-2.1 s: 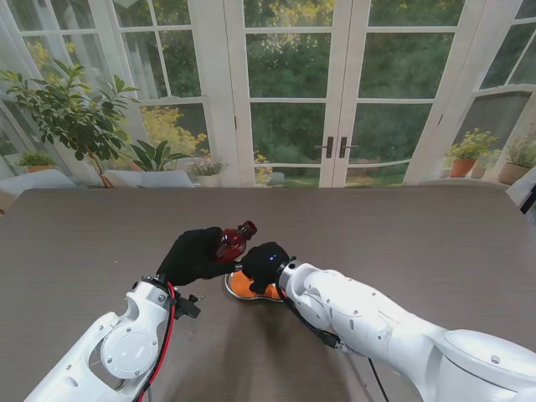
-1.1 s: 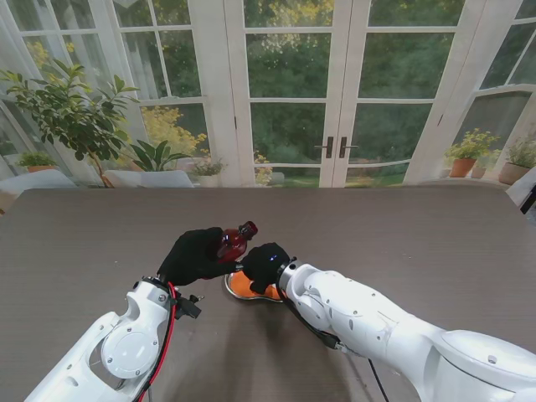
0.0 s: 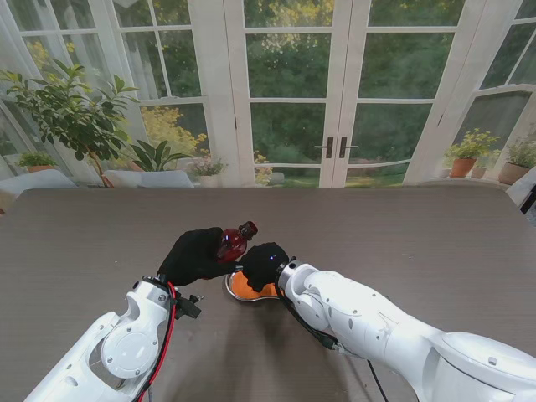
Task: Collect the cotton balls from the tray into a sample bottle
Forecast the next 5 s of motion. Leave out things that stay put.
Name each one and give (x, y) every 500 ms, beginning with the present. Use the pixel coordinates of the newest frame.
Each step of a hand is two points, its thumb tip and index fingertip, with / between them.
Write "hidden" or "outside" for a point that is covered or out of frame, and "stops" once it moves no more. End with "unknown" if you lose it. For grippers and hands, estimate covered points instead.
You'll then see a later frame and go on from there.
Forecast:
right black-gloved robot hand: (250, 285)/(248, 279) (250, 283)/(249, 277) (252, 285)/(250, 279) (253, 286)/(250, 280) (251, 286)/(250, 281) (251, 285)/(249, 281) (249, 282)/(247, 278) (262, 262)/(260, 258) (276, 237)/(275, 233) (279, 220)/(277, 215) (274, 216)/(273, 212)

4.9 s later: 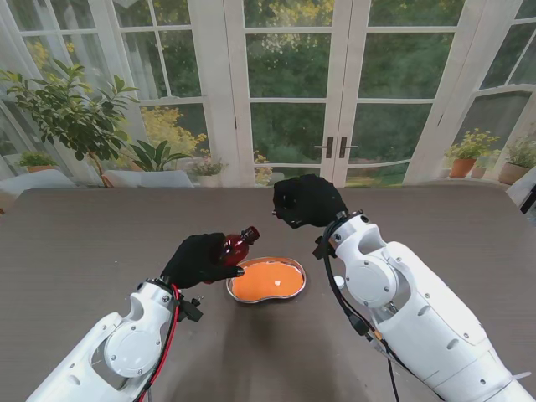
amber sample bottle: (234, 249) (237, 247) (238, 246) (240, 244) (245, 241) (250, 238) (253, 237) (253, 237) (253, 236) stops
small white cotton ball: (274, 213) (266, 222) (260, 227) hidden hidden hidden hidden hidden hidden hidden hidden
left black-gloved robot hand: (243, 271)/(230, 239) (245, 270)/(233, 237) (247, 269)/(234, 236) (250, 266)/(237, 234) (257, 262)/(243, 231) (264, 257)/(247, 228) (268, 256)/(249, 227) (268, 256)/(249, 227) (267, 255)/(249, 226) stops
right black-gloved robot hand: (276, 214)/(275, 210) (267, 224)/(266, 219) (261, 230)/(259, 225) (259, 231)/(257, 225) (260, 227)/(258, 222) (261, 222)/(260, 217) (262, 220)/(262, 215) (264, 220)/(264, 213) (267, 218)/(267, 211) (270, 212)/(271, 205) (273, 207)/(274, 199)

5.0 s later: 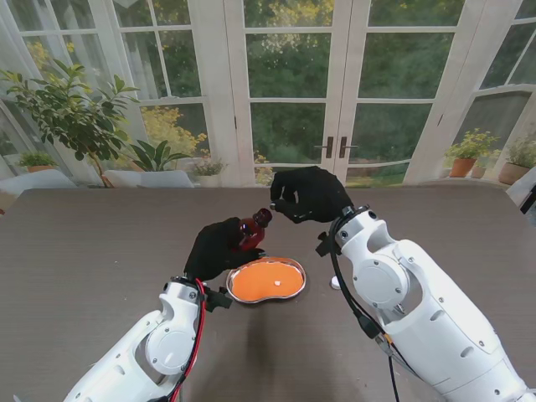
amber sample bottle: (250, 233) (241, 233) (234, 235) stops
left black-gloved robot hand: (264, 254)/(245, 224) (253, 255)/(236, 223) (246, 257)/(229, 225) (244, 260)/(229, 227) stops
right black-gloved robot hand: (273, 207)/(274, 199) (275, 211)/(277, 201) (275, 240)/(274, 226) (277, 259)/(273, 246) (277, 273)/(272, 260) (278, 280)/(274, 268) (276, 285)/(272, 273) (277, 287)/(274, 277) (278, 288)/(276, 279) (277, 287)/(275, 281) (275, 284)/(274, 279)

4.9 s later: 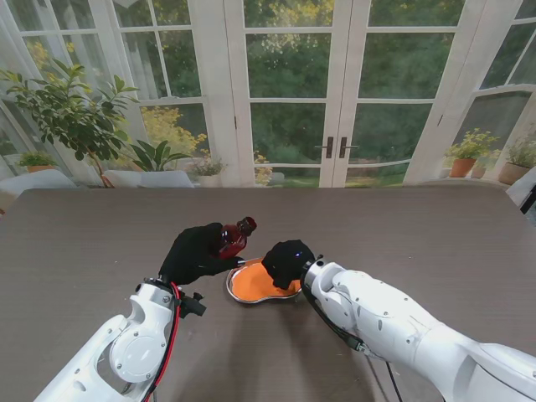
amber sample bottle: (234, 240) (234, 240) (234, 240) (235, 240) (239, 240) (245, 238) (250, 234) (255, 230) stops
small white cotton ball: hidden hidden hidden hidden hidden (280, 201) (275, 204) (268, 209) hidden hidden hidden
left black-gloved robot hand: (244, 262)/(229, 229) (244, 262)/(229, 229) (244, 262)/(229, 229) (246, 263)/(230, 230) (249, 262)/(234, 230) (256, 260)/(240, 229) (263, 255)/(245, 225) (268, 251)/(250, 222) stops
right black-gloved robot hand: (276, 285)/(274, 280) (275, 281)/(273, 276) (275, 279)/(273, 275) (280, 254)/(279, 249) (283, 230)/(282, 226) (282, 210)/(281, 206) (276, 206)/(276, 202) (270, 209)/(271, 204) stops

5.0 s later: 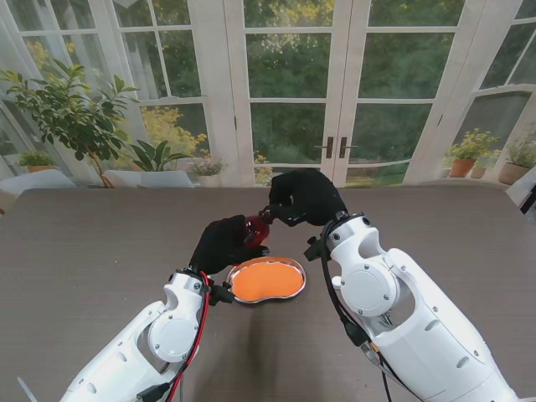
right black-gloved robot hand: (268, 210)/(270, 205) (268, 209)/(270, 204) (267, 209)/(269, 203) (267, 207)/(270, 202) (268, 206)/(270, 201) (269, 205)/(271, 200) (269, 203)/(272, 197) (270, 199)/(276, 192) (285, 200)/(290, 191) (308, 223)/(309, 208) (322, 248)/(321, 229)

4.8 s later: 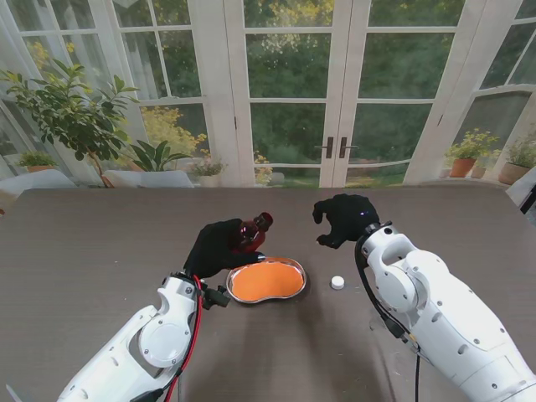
right black-gloved robot hand: (319, 240)/(318, 222) (327, 261)/(324, 242) (334, 279)/(331, 260) (337, 285)/(334, 266) (338, 286)/(335, 269) (338, 288)/(335, 271) (338, 289)/(336, 272) stops

